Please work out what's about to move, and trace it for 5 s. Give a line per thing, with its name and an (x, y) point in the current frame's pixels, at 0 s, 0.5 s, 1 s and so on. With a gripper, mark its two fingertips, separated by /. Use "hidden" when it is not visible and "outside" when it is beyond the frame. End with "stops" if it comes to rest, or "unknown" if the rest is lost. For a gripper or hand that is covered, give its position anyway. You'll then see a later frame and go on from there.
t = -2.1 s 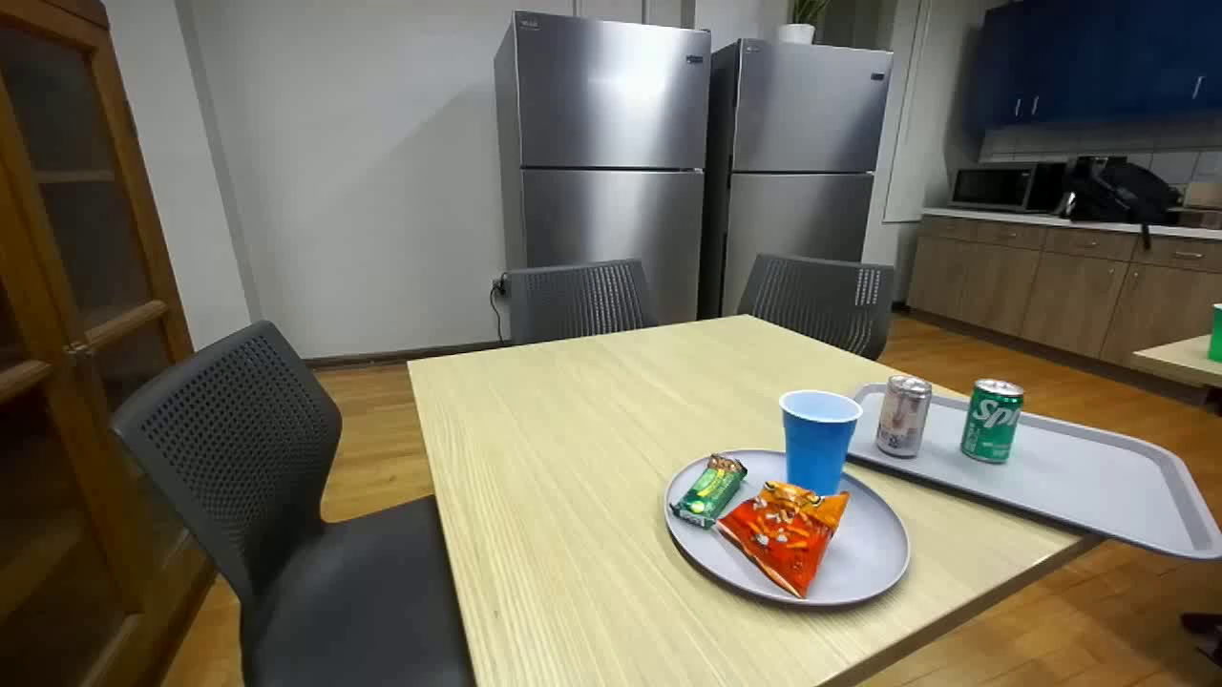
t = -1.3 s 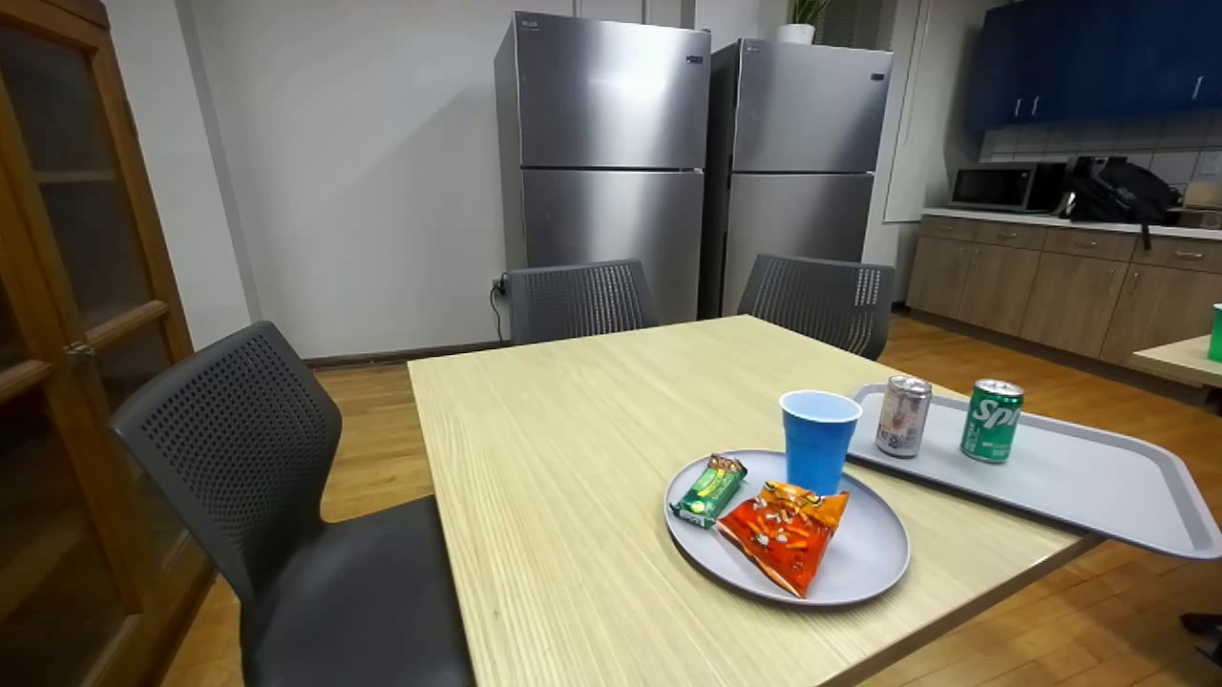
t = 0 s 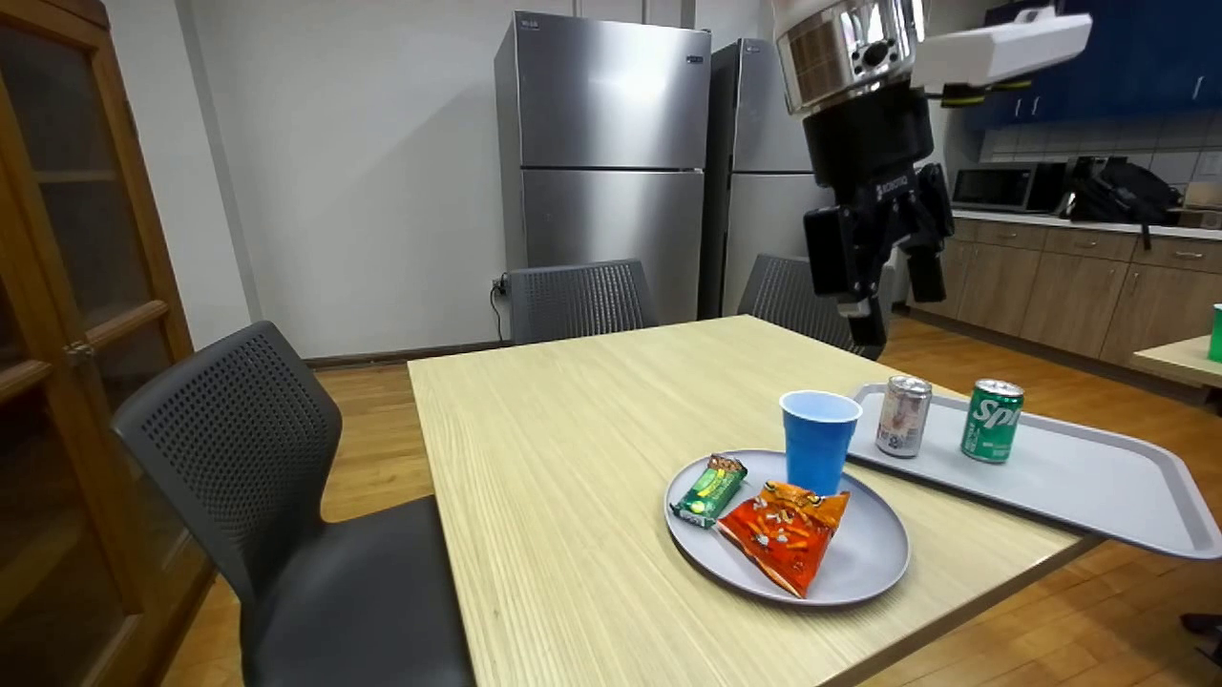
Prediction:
gripper: (923, 301)/(874, 343) (901, 328)/(854, 369) (900, 326)/(853, 367) (876, 348)/(830, 389) (827, 387)/(788, 433) (806, 433)/(775, 485) (798, 471)/(770, 525) (796, 481)/(769, 535) (790, 503)/(777, 529) (782, 516)/(782, 516) (772, 497)/(772, 498)

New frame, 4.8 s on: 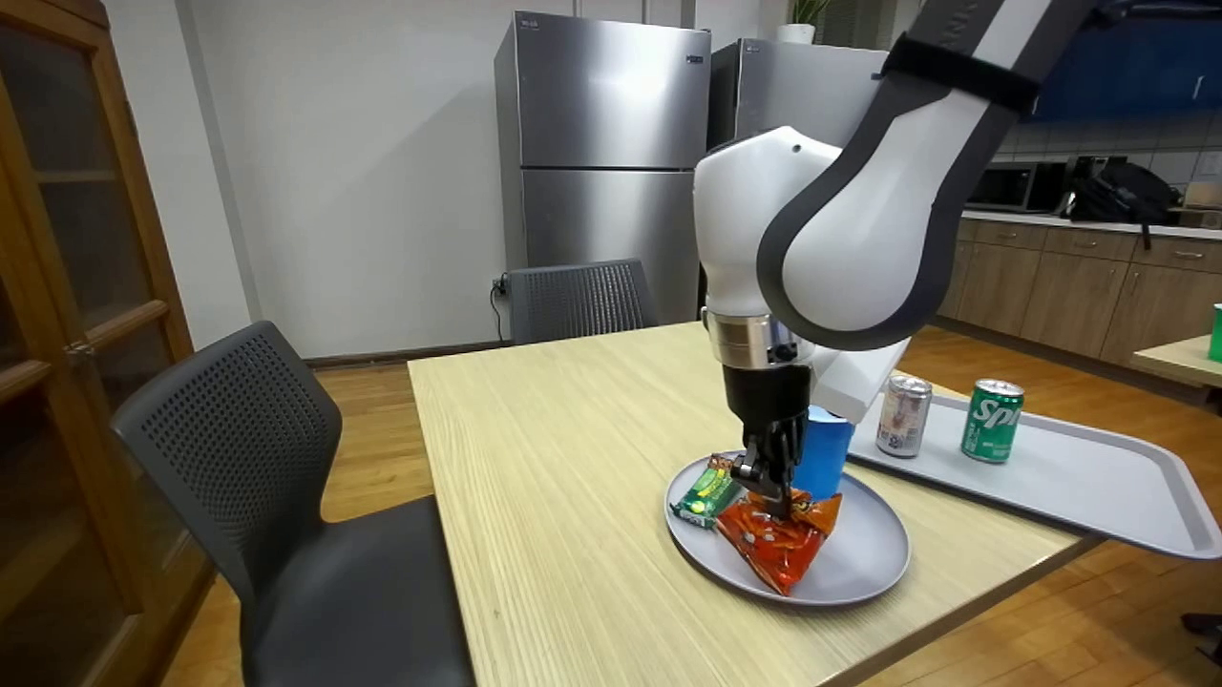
orange chip bag: (779, 536) (745, 504) (680, 527) (624, 561) (614, 590) (603, 618) stops
gripper: (779, 512)/(779, 512) (748, 477)/(748, 478) (679, 499)/(678, 500) (622, 529)/(622, 529) (605, 570)/(605, 570) (610, 571)/(596, 591) (630, 524)/(585, 579) (660, 483)/(603, 534) (660, 489)/(603, 541) (683, 486)/(619, 525) (718, 477)/(646, 494)

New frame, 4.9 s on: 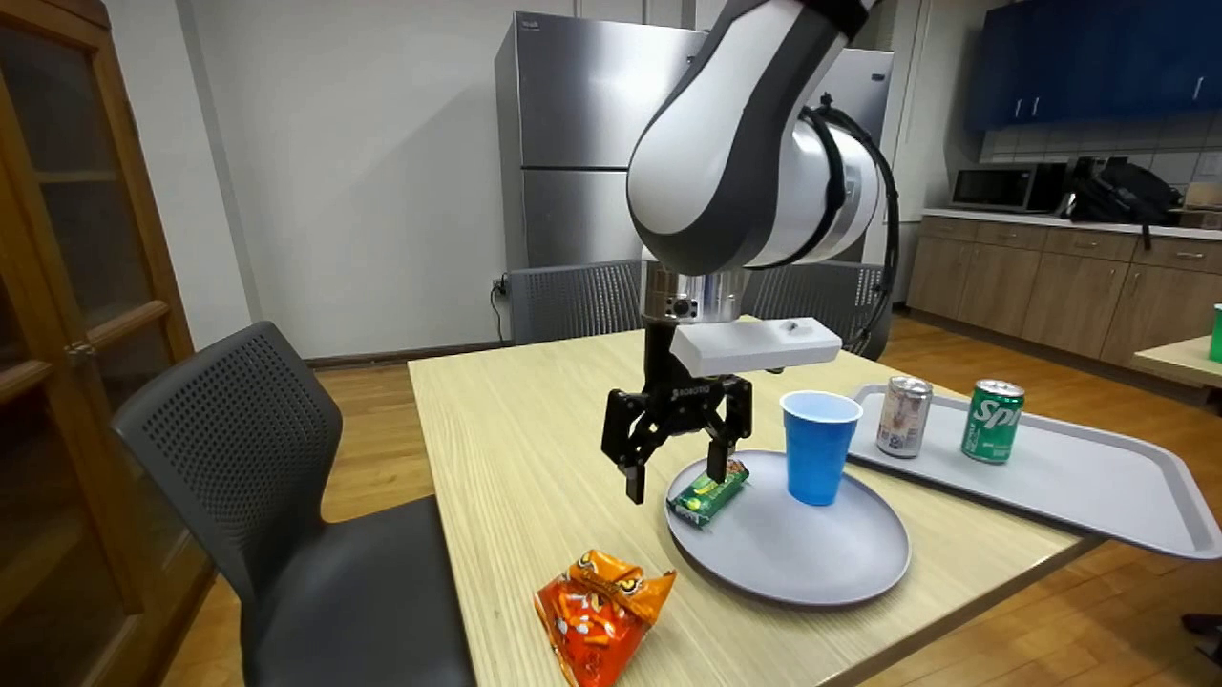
green snack bar: (708, 490) (708, 490) (708, 490) (708, 490) (708, 490) (708, 490) (708, 490) (714, 490) (716, 489) (700, 478) (661, 470)
gripper: (711, 478)/(640, 499) (734, 481)/(659, 489) (744, 479)/(667, 479) (746, 486)/(669, 481) (754, 493)/(680, 485) (759, 498)/(686, 488) (760, 500)/(688, 490) (750, 503)/(695, 495) (735, 504)/(706, 499) (723, 495)/(694, 492) (678, 483)/(648, 482)

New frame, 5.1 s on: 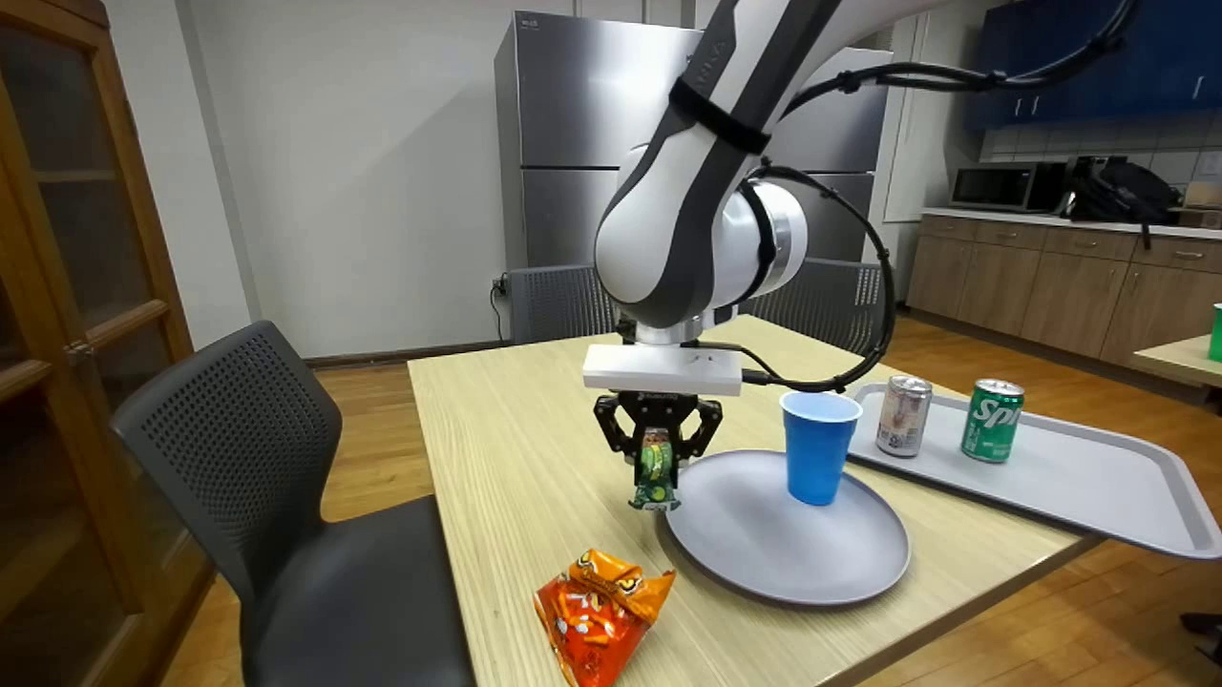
green snack bar: (655, 469) (616, 471) (609, 484) (605, 497) (605, 507) stops
gripper: (672, 483)/(641, 482) (633, 485)/(602, 484) (623, 501)/(592, 501) (621, 512)/(590, 513) (625, 515)/(588, 516) (643, 498)/(568, 503) (661, 461)/(583, 472) (700, 430)/(623, 446) (748, 407)/(675, 426) (786, 394)/(718, 412) (801, 392)/(735, 409)

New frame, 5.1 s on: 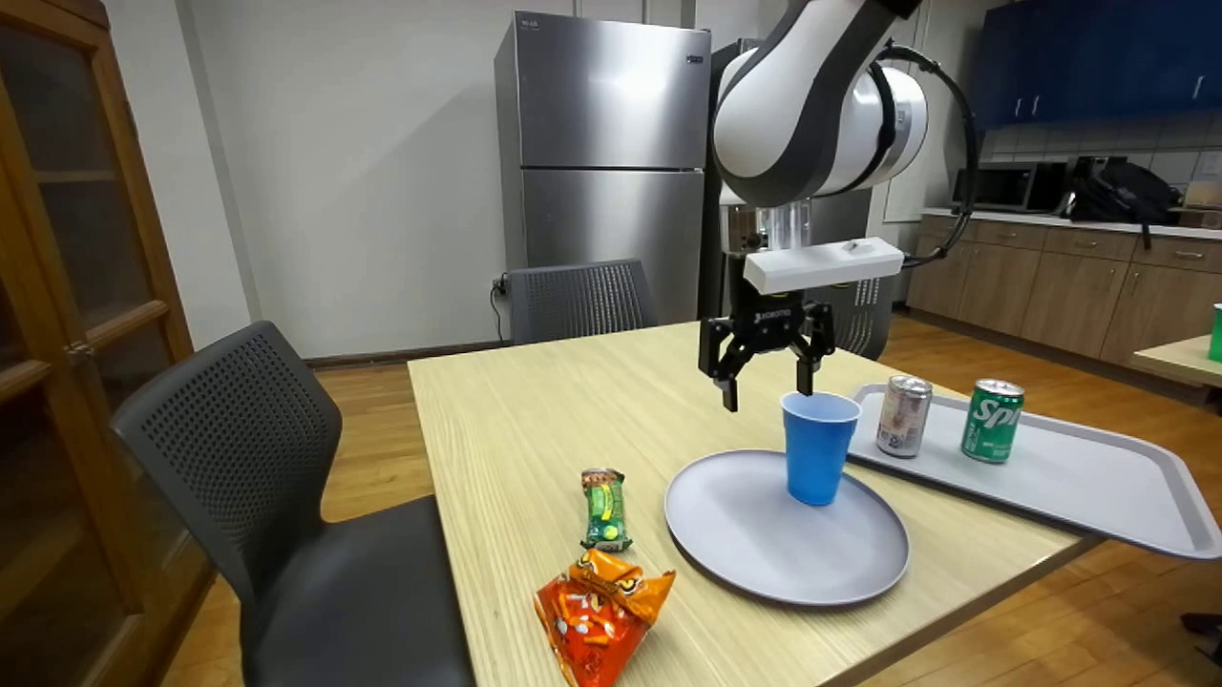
blue plastic cup: (817, 447) (817, 447) (817, 447) (817, 447) (817, 447) (817, 447) (817, 447) (817, 447) (813, 445) (804, 435) (794, 411)
gripper: (801, 392)/(735, 409) (800, 392)/(735, 409) (801, 393)/(735, 410) (812, 388)/(752, 404) (813, 393)/(759, 409) (803, 397)/(750, 415) (805, 406)/(753, 424) (799, 415)/(758, 430) (785, 425)/(774, 429) (783, 416)/(780, 417) (776, 386)/(774, 387)

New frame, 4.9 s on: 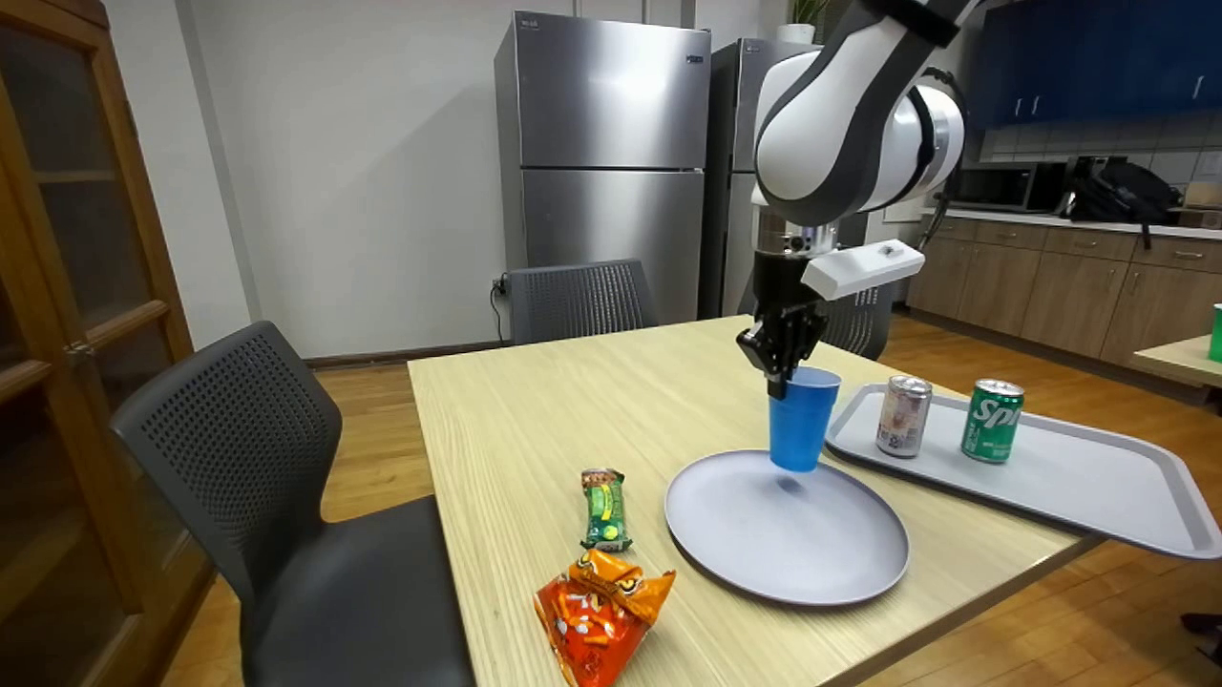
blue plastic cup: (800, 418) (779, 393) (754, 377) (729, 378) (717, 386) (708, 393) (709, 401) stops
gripper: (780, 395)/(777, 396) (760, 367)/(758, 368) (735, 354)/(732, 355) (708, 358)/(706, 360) (691, 371)/(689, 372) (689, 378)/(687, 379) (690, 382)/(688, 383) (699, 381)/(683, 392) (708, 365)/(671, 390) (713, 340)/(673, 364) (743, 324)/(703, 346)

